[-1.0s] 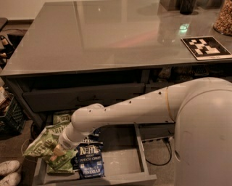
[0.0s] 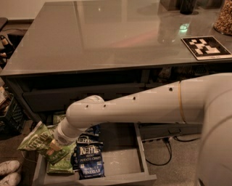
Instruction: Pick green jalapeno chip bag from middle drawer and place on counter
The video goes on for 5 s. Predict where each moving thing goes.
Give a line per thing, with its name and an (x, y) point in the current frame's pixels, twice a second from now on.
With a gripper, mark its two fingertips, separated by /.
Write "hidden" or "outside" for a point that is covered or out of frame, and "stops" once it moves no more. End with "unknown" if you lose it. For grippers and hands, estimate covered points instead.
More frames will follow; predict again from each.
green jalapeno chip bag: (43, 143) (39, 135) (39, 130) (40, 119) (43, 108) (49, 89) (52, 77) (55, 69) (57, 60) (59, 55) (60, 50)
robot gripper: (49, 153)/(52, 149) (44, 145)/(48, 141) (43, 139)/(47, 136) (44, 127)/(48, 124) (47, 117)/(51, 114) (54, 98)/(58, 95) (57, 85)/(61, 83) (59, 75)/(63, 73) (61, 66)/(65, 64) (64, 57)/(68, 55) (65, 50)/(69, 48)

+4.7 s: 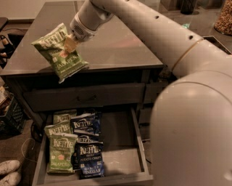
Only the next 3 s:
green jalapeno chip bag: (60, 53) (61, 49) (62, 47) (64, 47) (64, 46) (63, 47) (59, 51)
robot gripper: (65, 54)/(69, 52) (65, 48)/(69, 46) (66, 46)/(70, 44) (67, 46)/(71, 43) (68, 45)/(72, 43) (67, 45)/(72, 43) (64, 46)/(75, 41)

